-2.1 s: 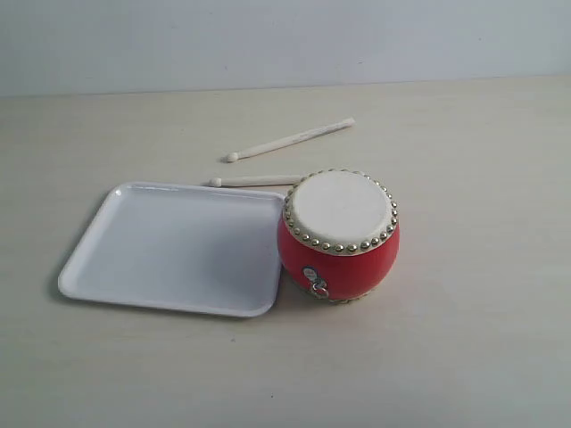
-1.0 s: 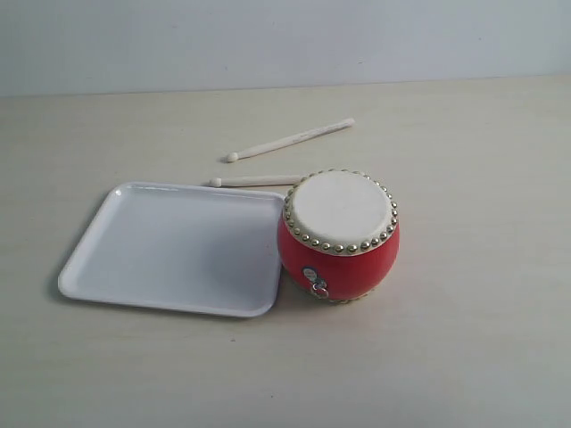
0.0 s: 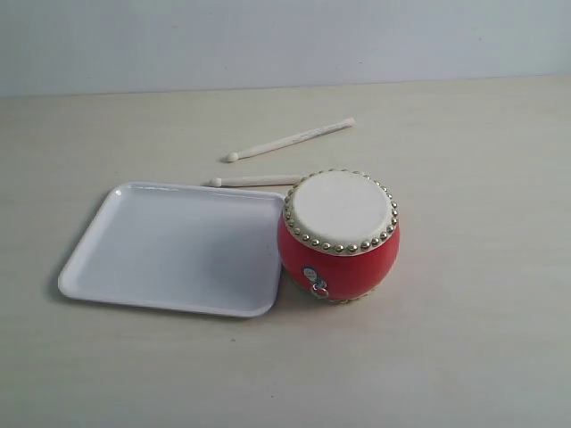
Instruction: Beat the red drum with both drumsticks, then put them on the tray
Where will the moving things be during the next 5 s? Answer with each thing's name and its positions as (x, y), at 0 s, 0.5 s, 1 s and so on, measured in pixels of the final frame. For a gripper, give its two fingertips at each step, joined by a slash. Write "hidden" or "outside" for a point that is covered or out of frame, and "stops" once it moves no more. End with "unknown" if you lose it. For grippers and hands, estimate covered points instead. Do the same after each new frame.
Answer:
wooden drumstick: (291, 140) (291, 140) (291, 140) (291, 140) (291, 140) (291, 140) (291, 140) (291, 140) (291, 140) (291, 131) (292, 87)
robot's right gripper: outside outside outside (476, 0)/(476, 0) (310, 88)/(310, 88) (304, 123)/(297, 110) (310, 135)/(300, 112) (313, 136)/(304, 113) (313, 147)/(304, 124) (311, 144)/(307, 135) (311, 90)/(309, 80)

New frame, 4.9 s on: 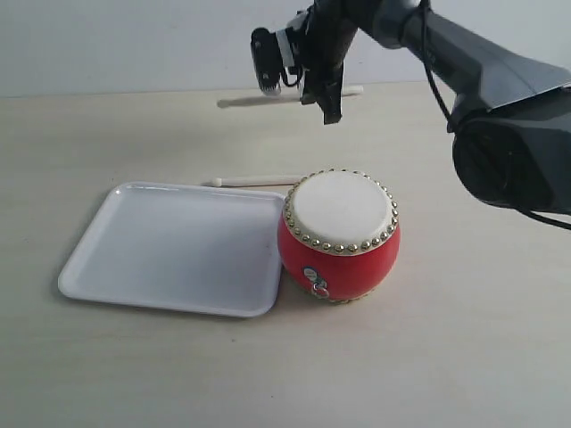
wooden drumstick: (291, 97) (297, 45) (280, 39) (249, 63) (218, 87) (191, 89) (168, 75) (166, 67) (164, 60) (163, 55) (161, 56)
robot's left gripper: outside outside outside outside outside outside outside outside (102, 86)/(106, 87) (140, 112)/(161, 128) (174, 119)/(194, 138)
robot's right gripper: (310, 101)/(308, 91) (308, 43)/(312, 33) (289, 33)/(298, 26) (274, 82)/(282, 77) (238, 100)/(245, 96) (195, 152)/(197, 143) (163, 95)/(166, 88) (161, 91)/(165, 84) (160, 77)/(165, 70) (159, 74)/(164, 67) (156, 73)/(161, 67)

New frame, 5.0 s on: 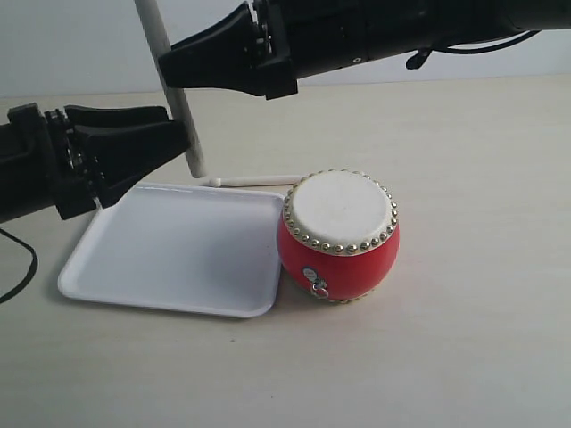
wooden drumstick: (161, 56) (147, 68) (126, 82) (123, 86) (121, 90) (118, 94) (122, 91) (130, 82) hidden (20, 116) (70, 126)
robot's left gripper: (174, 119)/(194, 138) (170, 111)/(190, 126) (179, 128)/(197, 149) (184, 134)/(190, 140) (185, 137)/(191, 143) (179, 146)/(183, 152) (180, 156)/(184, 163) (141, 119)/(150, 122) (45, 73)/(59, 76) outside (101, 177)/(112, 183)
robot's right gripper: (156, 73)/(161, 67) (140, 86)/(145, 81) (121, 96)/(126, 90) (120, 99)/(125, 92) (120, 99)/(124, 92) (117, 103)/(122, 97) (120, 96)/(134, 79) (195, 78)/(208, 61) (237, 78)/(259, 61) (317, 19)/outside (306, 100)/(321, 73)

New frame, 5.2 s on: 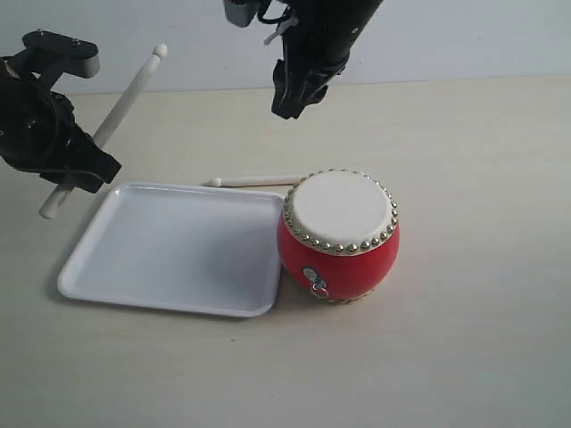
wooden drumstick: (103, 132) (98, 131) (97, 130) (98, 129) (98, 128) (98, 128) (98, 127) (98, 126) (98, 125) (98, 124) (100, 120)
wooden drumstick: (285, 180) (285, 180) (285, 180) (285, 180) (285, 180) (285, 180) (285, 180) (282, 160) (277, 127) (274, 83) (296, 52)
robot's left gripper: (91, 177)/(102, 183) (84, 176)/(96, 182) (83, 175)/(95, 181) (84, 174)/(96, 180) (84, 173)/(96, 179) (84, 173)/(96, 179) (85, 172)/(97, 177) (85, 171)/(96, 177) (85, 170)/(97, 176) (85, 170)/(97, 176) (87, 165)/(99, 171)
robot's right gripper: (278, 116)/(291, 88) (278, 157)/(284, 131) (284, 168)/(286, 143) (292, 173)/(293, 149) (293, 172)/(293, 149) (295, 187)/(295, 164) (295, 189)/(296, 167) (300, 191)/(300, 172) (297, 177)/(298, 167) (284, 88)/(289, 79) (291, 50)/(299, 42)

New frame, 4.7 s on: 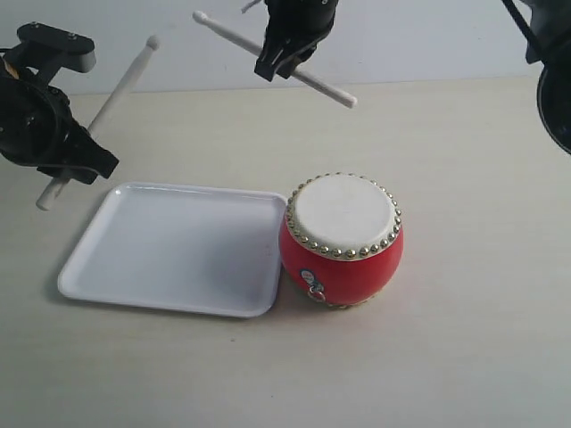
wooden drumstick: (98, 123) (101, 119) (155, 147) (209, 218) (215, 250) (222, 265) (230, 281) (212, 169) (201, 194) (225, 250) (212, 185)
wooden drumstick: (275, 60) (310, 46) (448, 140) (464, 249) (477, 285) (481, 227) (485, 169) (441, 255) (437, 270) (494, 169) (454, 282)
robot's left gripper: (86, 168)/(98, 174) (88, 165)/(100, 170) (136, 194)/(147, 202) (183, 263)/(194, 274) (185, 293)/(196, 305) (184, 292)/(195, 305) (201, 316)/(211, 329) (182, 241)/(195, 254) (160, 250)/(173, 263) (190, 336)/(200, 348) (171, 243)/(184, 257)
robot's right gripper: (283, 74)/(290, 65) (317, 59)/(327, 50) (440, 157)/(453, 147) (453, 259)/(466, 249) (468, 299)/(481, 288) (446, 269)/(458, 259) (456, 208)/(470, 199) (436, 268)/(449, 259) (427, 328)/(439, 319) (498, 172)/(513, 161) (440, 350)/(452, 341)

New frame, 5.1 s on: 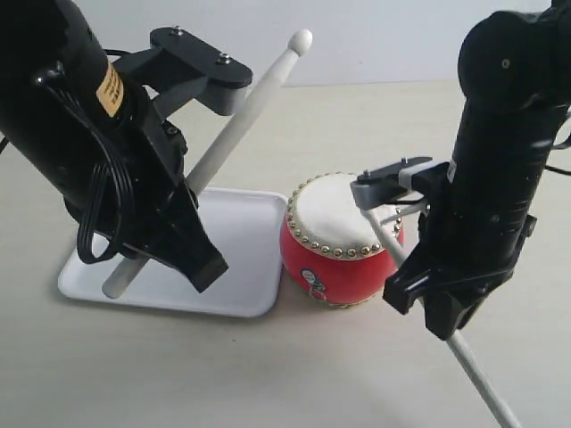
wooden drumstick: (207, 165) (220, 278) (218, 236) (224, 219) (234, 240) (230, 247) (186, 151) (53, 98) hidden hidden hidden
wooden drumstick: (441, 317) (478, 167) (462, 258) (459, 288) (471, 239) (466, 205) (415, 177) (347, 121) (238, 129) (203, 167) (203, 179)
robot's left gripper: (172, 243)/(185, 257) (190, 330)/(200, 343) (187, 317)/(197, 330) (164, 249)/(176, 264) (204, 325)/(213, 338) (191, 327)/(200, 340) (181, 221)/(194, 236) (58, 163)/(73, 170) outside outside outside
robot's right gripper: (434, 336)/(446, 327) (467, 178)/(481, 168) (455, 267)/(468, 258) (452, 369)/(463, 360) (485, 270)/(498, 258) (471, 250)/(484, 238) (418, 233)/(430, 224) (335, 144)/(348, 139) (236, 150)/(247, 139) (214, 187)/(220, 176) (209, 184)/(215, 173)

